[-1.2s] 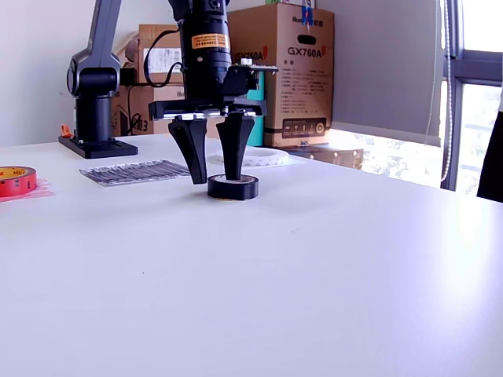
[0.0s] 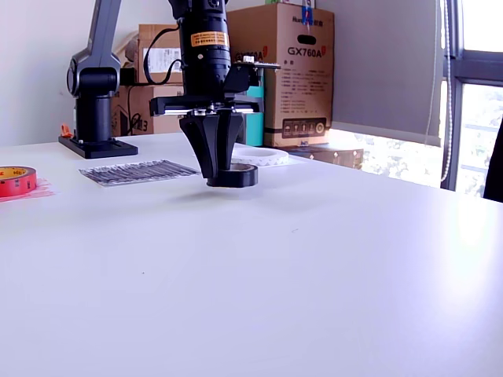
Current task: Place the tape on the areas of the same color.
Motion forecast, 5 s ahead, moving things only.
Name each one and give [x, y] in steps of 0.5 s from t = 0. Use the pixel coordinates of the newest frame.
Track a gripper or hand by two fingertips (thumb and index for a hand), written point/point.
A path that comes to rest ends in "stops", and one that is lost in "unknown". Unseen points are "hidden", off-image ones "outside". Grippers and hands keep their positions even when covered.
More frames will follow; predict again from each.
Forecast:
black tape roll: [232, 175] [199, 130] [171, 142] [160, 148] [152, 149] [144, 151] [144, 152] [141, 163] [140, 167] stops
black robot gripper: [210, 177]/[222, 176] [181, 133]/[191, 132] [156, 144]/[164, 143] [145, 149]/[154, 150] [137, 150]/[146, 151] [130, 152]/[139, 152] [130, 152]/[139, 152] [134, 144]/[149, 147] [161, 88]/[175, 92] outside outside

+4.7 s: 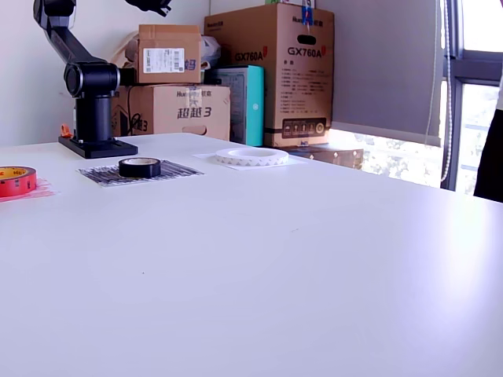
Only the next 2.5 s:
black robot gripper: outside outside [147, 19]/[152, 19] [150, 33]/[155, 34] [150, 39]/[155, 39] [149, 42]/[154, 43]
person's hand: outside outside [367, 128]/[367, 138] [370, 142]/[367, 152] [410, 128]/[411, 139] [431, 108]/[435, 122]

